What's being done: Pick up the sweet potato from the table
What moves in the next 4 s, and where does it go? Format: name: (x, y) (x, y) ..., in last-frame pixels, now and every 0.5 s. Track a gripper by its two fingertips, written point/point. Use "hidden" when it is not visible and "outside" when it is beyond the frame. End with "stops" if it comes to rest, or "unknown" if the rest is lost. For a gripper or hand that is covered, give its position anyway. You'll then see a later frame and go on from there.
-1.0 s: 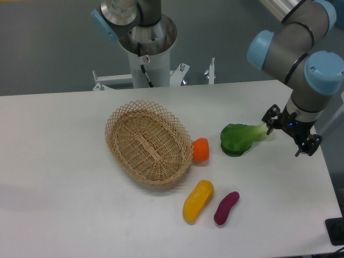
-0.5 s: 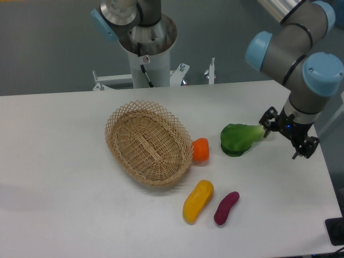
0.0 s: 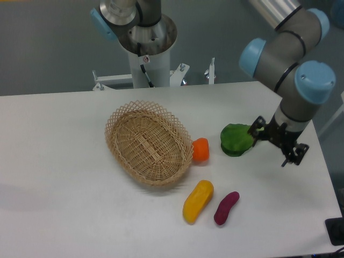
purple sweet potato: (226, 208) (226, 208) (226, 208) (226, 208) (227, 209) (229, 211) (239, 207) (262, 193) (279, 177)
gripper: (283, 161)/(256, 143) (255, 187)/(228, 171) (249, 201)/(222, 185) (254, 212)/(227, 198) (246, 216)/(220, 202) (235, 214)/(223, 208) (236, 212)/(229, 208) (259, 201)/(252, 198) (283, 177)/(277, 175)

